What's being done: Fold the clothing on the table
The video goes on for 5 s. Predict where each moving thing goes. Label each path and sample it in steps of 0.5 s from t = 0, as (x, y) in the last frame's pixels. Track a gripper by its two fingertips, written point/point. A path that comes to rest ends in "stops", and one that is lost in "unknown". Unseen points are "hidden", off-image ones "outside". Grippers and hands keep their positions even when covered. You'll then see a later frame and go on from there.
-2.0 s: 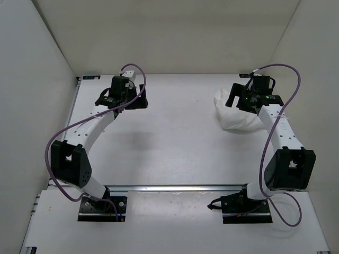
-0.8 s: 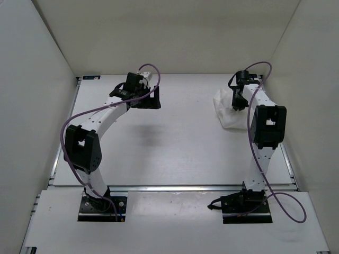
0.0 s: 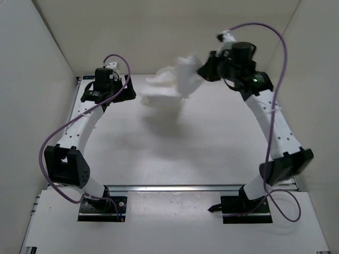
white pleated skirt: (172, 82) (216, 150) (222, 161) (222, 161) (212, 156) (188, 144) (164, 133) (164, 133) (164, 133) (159, 132) (154, 130)
robot's left gripper: (119, 96)/(137, 93) (121, 103)/(138, 100) (180, 128)/(187, 133) (202, 161)/(202, 161) (193, 156)/(193, 156) (157, 128)/(157, 128) (147, 117)/(153, 117) (150, 146)/(164, 144) (150, 150)/(162, 145) (149, 167)/(160, 159) (144, 167)/(151, 159)
robot's right gripper: (199, 73)/(199, 73) (210, 124)/(225, 127) (229, 107)/(246, 110) (244, 127)/(252, 130) (243, 129)/(253, 133) (231, 122)/(244, 126) (216, 123)/(232, 126) (209, 138)/(220, 140) (210, 139)/(215, 140) (207, 142)/(207, 142) (197, 140)/(197, 140)

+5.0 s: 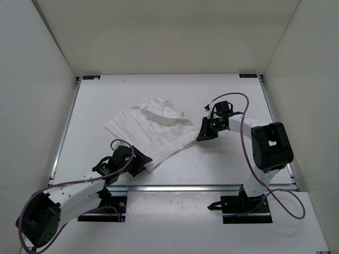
white pleated skirt: (154, 130) (154, 128) (162, 114) (169, 103) (163, 117) (149, 127) (147, 114) (146, 126) (154, 115) (155, 107) (162, 114)
robot's left gripper: (144, 167)/(151, 159) (146, 164)/(146, 164) (147, 129)/(147, 129) (142, 69)/(142, 69) (132, 93)/(132, 93) (143, 92)/(143, 92) (150, 77)/(150, 77) (146, 103)/(146, 103) (164, 86)/(164, 86) (151, 96)/(151, 96) (156, 123)/(156, 123)
robot's right gripper: (197, 140)/(197, 140) (197, 138)/(197, 138) (199, 121)/(199, 121) (208, 72)/(208, 72) (215, 97)/(215, 97) (214, 77)/(214, 77) (198, 94)/(209, 94) (188, 115)/(198, 119) (188, 119)/(196, 121) (185, 123)/(196, 124) (190, 106)/(201, 111)

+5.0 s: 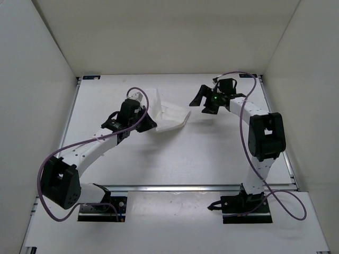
white pleated skirt: (162, 114) (163, 116) (164, 118) (165, 115) (167, 106) (172, 100) (172, 117) (172, 71) (172, 122) (167, 119) (161, 111)
robot's left gripper: (156, 123)/(156, 123) (151, 133)/(151, 133) (151, 133)/(151, 133) (152, 134)/(152, 134) (148, 126)/(148, 126) (144, 116)/(144, 116) (143, 124)/(143, 124) (146, 57)/(146, 57) (143, 138)/(143, 138) (139, 122)/(139, 122) (127, 120)/(140, 111)
robot's right gripper: (190, 106)/(201, 111) (185, 114)/(195, 119) (184, 116)/(192, 119) (186, 120)/(187, 121) (190, 113)/(190, 113) (195, 103)/(195, 103) (202, 122)/(202, 122) (212, 54)/(212, 54) (202, 138)/(202, 138) (195, 109)/(195, 109) (190, 91)/(202, 91)

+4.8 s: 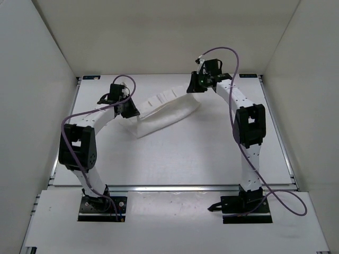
white pleated skirt: (162, 111) (161, 111) (161, 111) (161, 111) (163, 119) (165, 128) (166, 134) (166, 134) (166, 134) (169, 131) (170, 130)
robot's left gripper: (136, 115)/(139, 113) (130, 108)/(140, 103) (151, 116)/(151, 116) (146, 125)/(146, 125) (144, 133)/(144, 133) (141, 149)/(141, 149) (139, 136)/(139, 136) (134, 143)/(134, 143) (135, 146)/(135, 146) (153, 143)/(153, 143) (164, 147)/(164, 147)
robot's right gripper: (188, 92)/(190, 92) (194, 91)/(205, 91) (190, 105)/(202, 106) (194, 103)/(194, 103) (194, 112)/(194, 112) (201, 134)/(201, 134) (199, 132)/(213, 133) (194, 132)/(207, 131) (200, 133)/(200, 133) (203, 123)/(203, 123) (175, 115)/(175, 115)

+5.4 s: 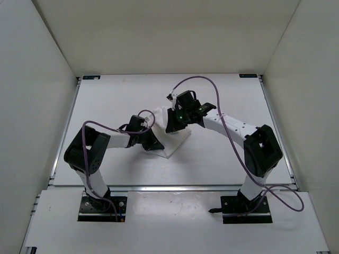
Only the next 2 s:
robot's left gripper: (163, 148)/(163, 148) (162, 147)/(162, 147) (149, 138)/(149, 138) (148, 136)/(148, 136) (156, 147)/(156, 147)
robot's right gripper: (167, 132)/(167, 132) (160, 143)/(166, 142) (176, 118)/(177, 118) (167, 139)/(167, 139) (166, 144)/(166, 144)

